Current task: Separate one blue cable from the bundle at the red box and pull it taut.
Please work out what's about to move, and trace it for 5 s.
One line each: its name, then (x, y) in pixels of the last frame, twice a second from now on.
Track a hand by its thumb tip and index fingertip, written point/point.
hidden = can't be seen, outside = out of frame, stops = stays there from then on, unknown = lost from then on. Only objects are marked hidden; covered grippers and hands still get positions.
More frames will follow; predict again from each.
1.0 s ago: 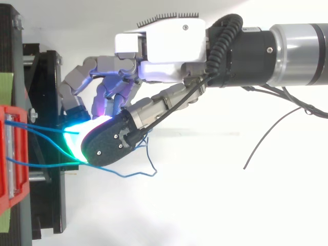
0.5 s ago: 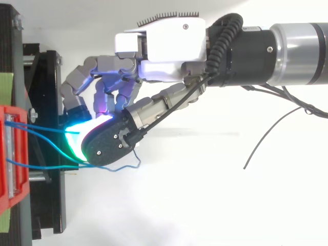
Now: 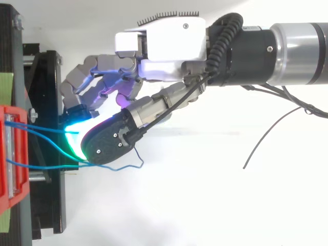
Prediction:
blue cable: (85, 132) (85, 132) (85, 131) (89, 120) (93, 111) (92, 107) (92, 108) stops
five-fingered robot hand: (86, 154)/(76, 153) (85, 153)/(75, 152) (85, 152)/(76, 151) (98, 140)/(89, 141) (112, 130)/(102, 127) (111, 124)/(101, 122) (106, 117)/(98, 123) (102, 114)/(97, 123) (101, 115)/(97, 123) (103, 116)/(96, 124) (107, 115)/(99, 127)

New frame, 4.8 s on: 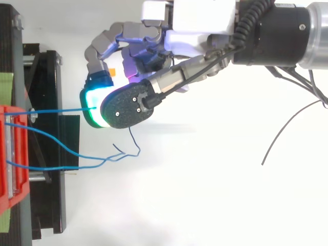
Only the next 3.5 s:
blue cable: (92, 109) (94, 113) (104, 119) (113, 122) (114, 125) stops
five-fingered robot hand: (104, 114)/(96, 125) (112, 117)/(105, 129) (139, 124)/(130, 133) (163, 127)/(150, 135) (165, 135)/(151, 136) stops

